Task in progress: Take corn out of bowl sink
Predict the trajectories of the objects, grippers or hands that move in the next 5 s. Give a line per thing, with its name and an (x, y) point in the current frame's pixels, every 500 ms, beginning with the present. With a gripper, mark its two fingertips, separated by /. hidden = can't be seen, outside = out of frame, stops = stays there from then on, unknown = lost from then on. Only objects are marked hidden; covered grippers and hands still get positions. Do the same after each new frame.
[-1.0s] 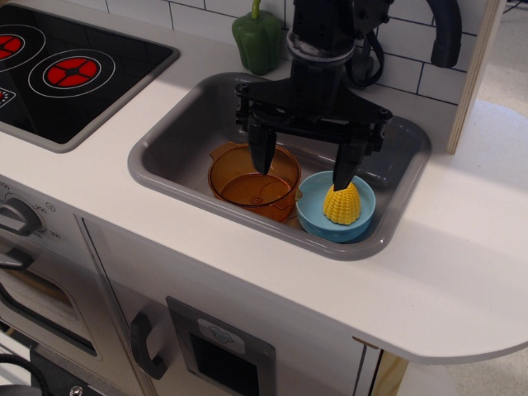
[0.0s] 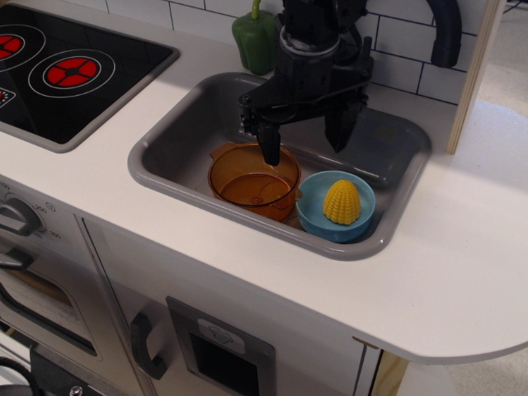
yellow toy corn: (342, 203) (342, 203) (342, 203) (342, 203) (342, 203) (341, 204) (336, 208) (339, 204) (353, 186) (294, 126) (243, 106)
black robot gripper: (273, 165)/(338, 152) (294, 177)/(349, 155) (314, 196)/(364, 171) (319, 210)/(368, 185) (318, 217)/(366, 191) (319, 217)/(365, 193) (330, 219)/(360, 203) (334, 214)/(363, 198) (348, 196)/(379, 180) (286, 132)/(315, 117) (234, 113)/(263, 100)

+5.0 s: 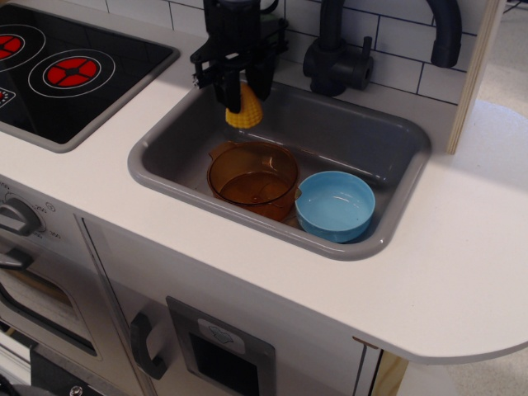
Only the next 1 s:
yellow toy corn: (243, 106) (252, 126) (262, 145)
black robot gripper: (234, 113)/(263, 100) (224, 121)/(259, 106) (214, 129)/(256, 111)

